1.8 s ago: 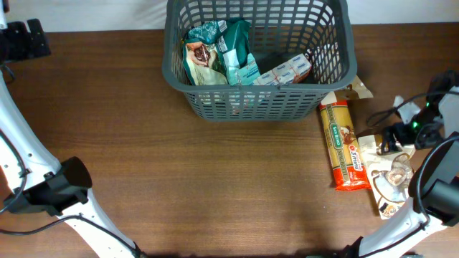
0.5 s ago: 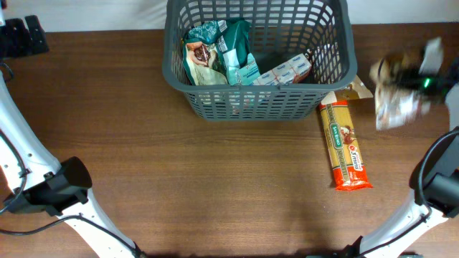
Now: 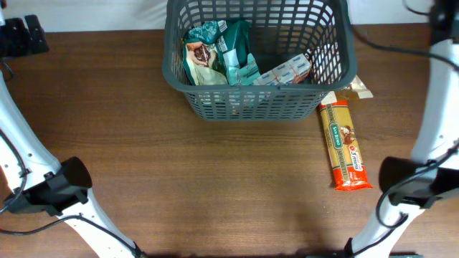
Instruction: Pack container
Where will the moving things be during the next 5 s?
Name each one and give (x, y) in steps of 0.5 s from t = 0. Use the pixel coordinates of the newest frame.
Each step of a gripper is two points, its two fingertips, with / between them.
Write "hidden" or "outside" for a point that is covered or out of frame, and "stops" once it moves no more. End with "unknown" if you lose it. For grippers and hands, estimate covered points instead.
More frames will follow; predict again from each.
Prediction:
beige and brown pouch: hidden (255, 32) (265, 52) stops
robot's left gripper: outside/(44, 33) outside/(45, 33) outside/(45, 33) outside/(45, 33) (4, 47)/(49, 39) (17, 57)/(59, 49) stops
robot's right gripper: outside (249, 17)/(263, 4) (284, 12)/outside (394, 23)/(439, 29) (398, 78)/(434, 92) (361, 148)/(391, 156) (331, 157)/(358, 152) (332, 148)/(359, 145) (330, 145)/(358, 144) (331, 150)/(357, 145) (336, 152)/(352, 147)

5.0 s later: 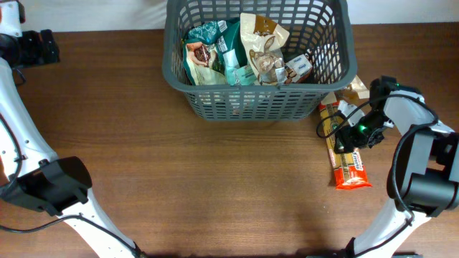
red and yellow spaghetti packet: (344, 145) (342, 138) (372, 129) (402, 90) (384, 4) (278, 37) (272, 44) (259, 67) stops
beige and brown pouch: (337, 73) (339, 71) (349, 63) (356, 59) (356, 59) (356, 59) hidden hidden (356, 59) stops
robot's right gripper: (336, 152)/(352, 147) (342, 145)/(344, 145) (373, 141)/(375, 142) (394, 102)/(396, 103) outside (276, 16)/(278, 14) (273, 42)/(279, 37) (269, 46)/(298, 22) (352, 9)/(397, 10) (411, 57)/(454, 75) (390, 32)/(430, 39)

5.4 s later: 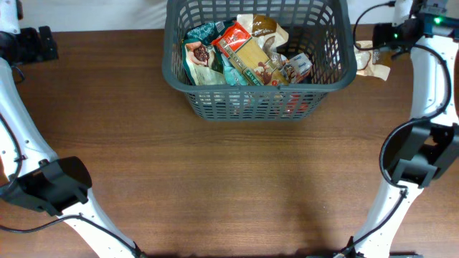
beige and brown pouch: (356, 59) (356, 59) (356, 59) (356, 59) (356, 60) (356, 68) (357, 83) (357, 100) (359, 102) (366, 90) (366, 82)
robot's right gripper: (375, 40)/(400, 39) (382, 17)/(382, 17) (370, 30)/(370, 30) (358, 48)/(358, 48) (356, 54)/(356, 54) (353, 63)/(353, 63) (350, 80)/(350, 80) (347, 100)/(347, 100) (345, 109)/(346, 109) (332, 80)/(358, 87) (333, 74)/(359, 81)

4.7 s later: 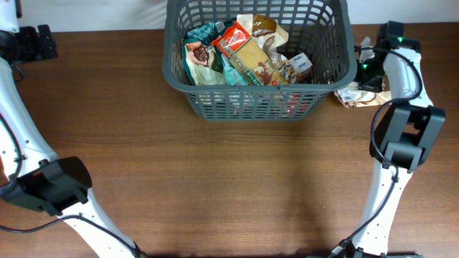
beige and brown pouch: (366, 90) (366, 77) (364, 72) (364, 72) (364, 72) (364, 72) (364, 72) (364, 74) (364, 74) (363, 72) (361, 70)
robot's left gripper: (13, 50)/(56, 43) (13, 50)/(56, 43) (13, 49)/(55, 42) (13, 49)/(55, 42) (13, 50)/(55, 43) (13, 50)/(55, 43) (22, 58)/(62, 51) stops
robot's right gripper: (332, 81)/(358, 88) (331, 67)/(356, 73) (348, 30)/(376, 37) (378, 57)/(412, 64) (390, 65)/(419, 82) (374, 44)/(384, 73) (362, 63)/(369, 90) (357, 72)/(365, 99) (357, 73)/(366, 95) (359, 79)/(362, 89) (361, 82)/(361, 82)

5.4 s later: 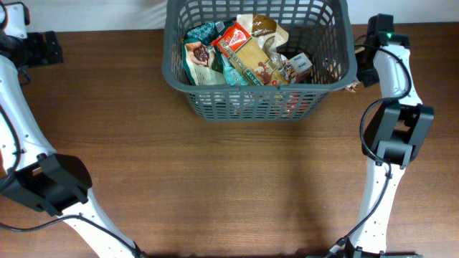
beige and brown pouch: (360, 69) (373, 43) (383, 14) (341, 14) (304, 32) (294, 57) stops
robot's left gripper: (21, 57)/(62, 49) (21, 56)/(62, 49) (21, 56)/(62, 49) (25, 55)/(64, 48) (31, 59)/(69, 52) outside/(40, 24) outside/(26, 32) outside/(57, 73) (73, 140)/(126, 146) (96, 150)/(140, 150) (106, 144)/(144, 141)
robot's right gripper: (362, 77)/(362, 77) (380, 45)/(380, 45) outside outside (308, 10)/(309, 10) (299, 22)/(342, 26) (379, 27)/(443, 36) (421, 125)/outside (396, 187)/(454, 197) (348, 168)/(389, 178) (322, 163)/(356, 171)

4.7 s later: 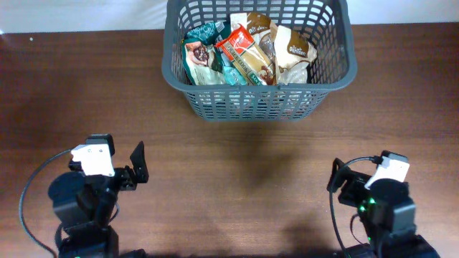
robot's left gripper: (100, 147)/(141, 145) (109, 143)/(145, 139) (107, 133)/(143, 130) stops
robot's right gripper: (337, 161)/(375, 171) (318, 156)/(353, 162) (310, 157)/(345, 153) (304, 158)/(340, 152) (304, 158)/(340, 152) (304, 158)/(340, 152) (313, 152)/(350, 148) (344, 140)/(386, 142) (376, 141)/(427, 145) (356, 143)/(402, 144) (333, 152)/(372, 152)

